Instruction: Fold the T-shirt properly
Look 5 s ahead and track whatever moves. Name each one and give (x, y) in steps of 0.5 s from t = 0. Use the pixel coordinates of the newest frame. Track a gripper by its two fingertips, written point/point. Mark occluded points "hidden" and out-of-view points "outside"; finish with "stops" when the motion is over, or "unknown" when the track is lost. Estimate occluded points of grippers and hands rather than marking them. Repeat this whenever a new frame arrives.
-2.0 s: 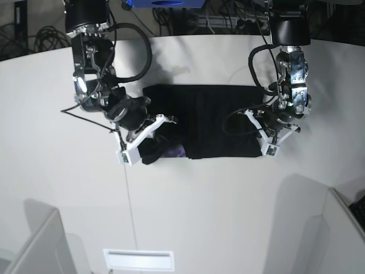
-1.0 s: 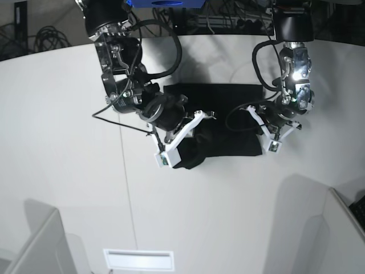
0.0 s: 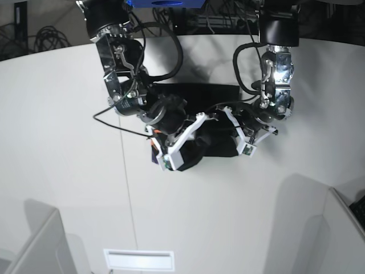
black T-shirt with sun print: (194, 123) (196, 122) (199, 122) (200, 122) (200, 122) (200, 121) (201, 121) (204, 121) stops
robot's left gripper: (228, 131)/(228, 131) (275, 119)/(275, 119) (300, 103)/(300, 103) (328, 91)/(328, 91) (339, 79)/(339, 79) (338, 77)/(338, 77) (338, 75)/(338, 75) (338, 73)/(338, 73) (337, 76)/(337, 76) (313, 102)/(312, 102) (275, 127)/(252, 123)
robot's right gripper: (206, 147)/(204, 147) (220, 146)/(218, 146) (227, 140)/(226, 140) (232, 131)/(220, 132) (249, 124)/(236, 127) (242, 137)/(242, 137) (189, 140)/(189, 140) (228, 146)/(228, 146) (260, 147)/(260, 147) (162, 144)/(162, 144) (137, 116)/(137, 116)

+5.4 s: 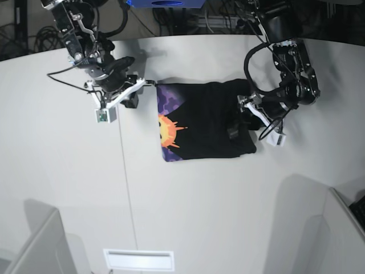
black T-shirt with sun print: (205, 120) (206, 120) (207, 120) (208, 120) (204, 112) (177, 96) (171, 102) (168, 104) (171, 107) stops
robot's left gripper: (246, 128)/(227, 125) (238, 129)/(221, 128) (236, 131)/(220, 130) (234, 127)/(231, 128) (223, 127)/(220, 126) (183, 124)/(182, 120) (168, 128)/(168, 123) (166, 129)/(166, 124) (170, 144)/(171, 128) (163, 189)/(158, 163) (241, 144)/(241, 144)
robot's right gripper: (134, 111)/(134, 111) (132, 109)/(132, 109) (132, 109)/(132, 109) (132, 110)/(132, 110) (105, 108)/(105, 108) (79, 85)/(79, 85) (95, 79)/(95, 79) (94, 79)/(94, 79) (93, 80)/(93, 80) (97, 86)/(97, 86) (78, 94)/(78, 94)

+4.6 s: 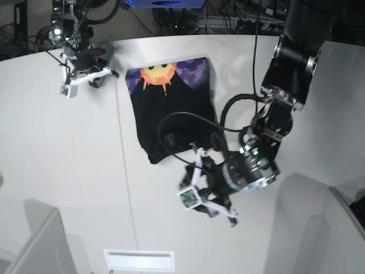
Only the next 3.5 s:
robot's left gripper: (184, 201)/(177, 183) (242, 127)/(242, 127) (263, 61)/(263, 61) outside outside outside outside outside
robot's right gripper: (97, 89)/(97, 89) (72, 92)/(71, 92) (73, 64)/(73, 64) (79, 13)/(79, 13) outside outside outside outside

